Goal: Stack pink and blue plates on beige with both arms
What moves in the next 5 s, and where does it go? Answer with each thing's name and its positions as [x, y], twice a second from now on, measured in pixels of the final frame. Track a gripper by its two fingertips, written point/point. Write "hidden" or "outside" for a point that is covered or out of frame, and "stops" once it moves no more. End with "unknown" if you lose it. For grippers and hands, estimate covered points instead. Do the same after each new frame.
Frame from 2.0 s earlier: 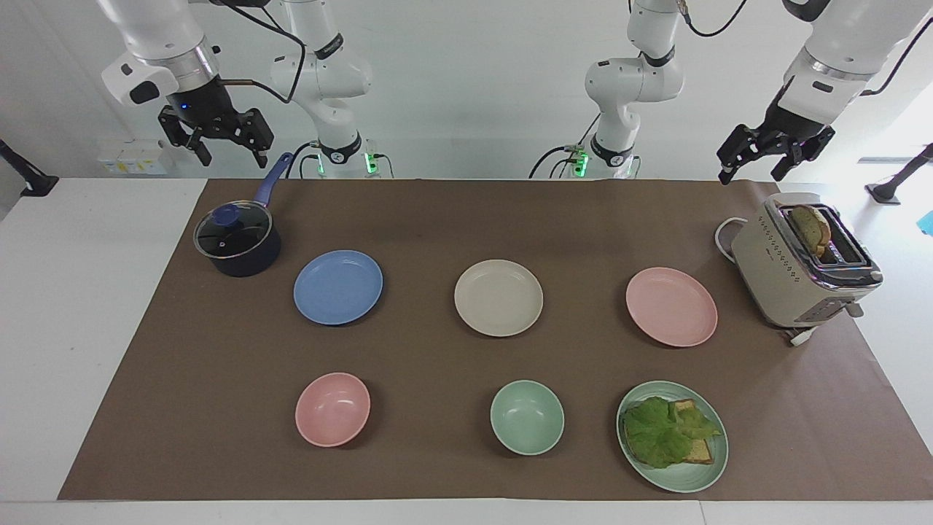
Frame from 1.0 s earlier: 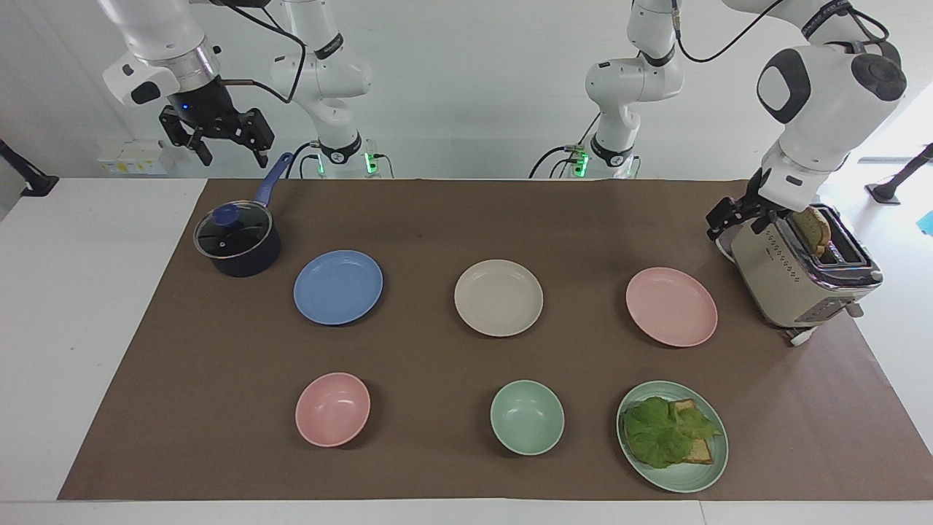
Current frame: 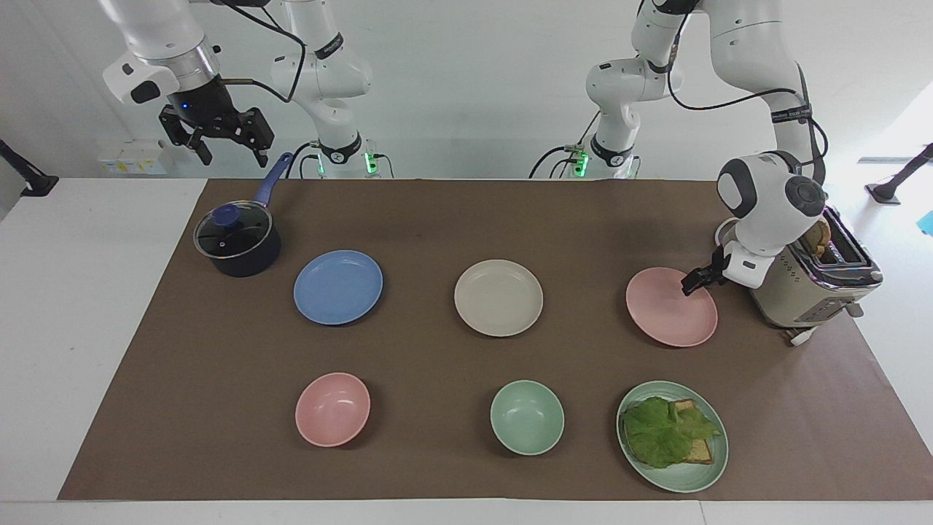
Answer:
pink plate: [672, 306] [671, 306] [668, 302] [612, 291] [545, 277] [507, 274] [495, 284] [496, 291] stops
robot's left gripper: [687, 292]/[719, 282] [695, 291]/[702, 288] [705, 283]/[707, 282] [660, 281]/[662, 281] [590, 274]/[592, 274] [549, 272]/[551, 272] [536, 285]/[538, 285] [537, 292]/[539, 293] [538, 295]/[545, 296] [532, 293]/[566, 295] [636, 261]/[678, 260]

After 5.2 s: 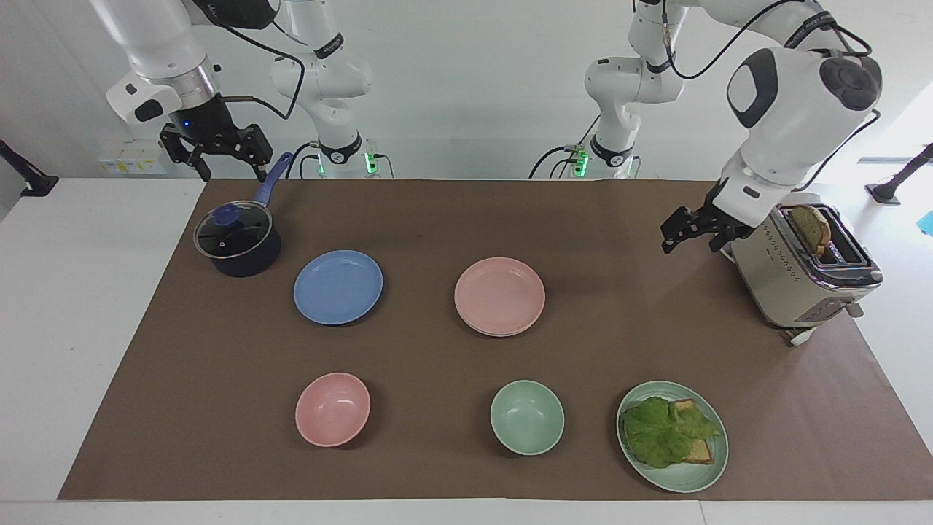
blue plate: [338, 286] [338, 286] [338, 286] [338, 286] [338, 285] [337, 281] [330, 278] [346, 271] [415, 273] [482, 274] [500, 283]
robot's left gripper: [669, 249]/[713, 247] [712, 221]/[761, 220] [717, 203]/[766, 202] stops
robot's right gripper: [210, 178]/[261, 178] [230, 225]/[278, 222] [254, 273]/[296, 265] [275, 280]/[312, 272] [285, 286]/[311, 280] [297, 285]/[302, 284] [283, 278]/[285, 278] [297, 274]/[299, 273] [370, 269]/[373, 268] [439, 268]/[441, 268] [457, 275]/[460, 275]

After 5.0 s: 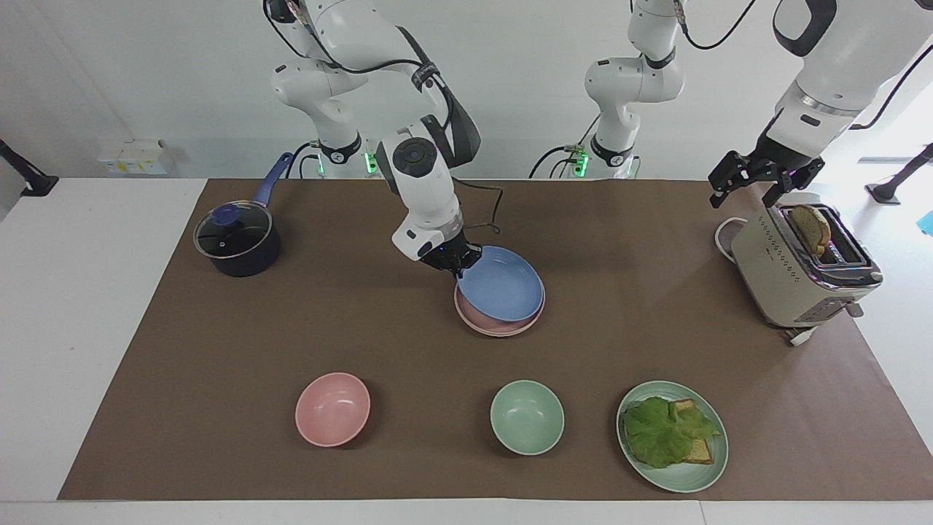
robot's right gripper: [457, 275]/[459, 275] [455, 283]/[457, 282] [445, 283]/[467, 282] [394, 284]/[436, 284] [323, 270]/[369, 270] [272, 230]/[320, 230] [232, 211]/[280, 212] [211, 176]/[263, 177] [213, 166]/[266, 167] [205, 166]/[258, 165] [201, 171]/[255, 171]

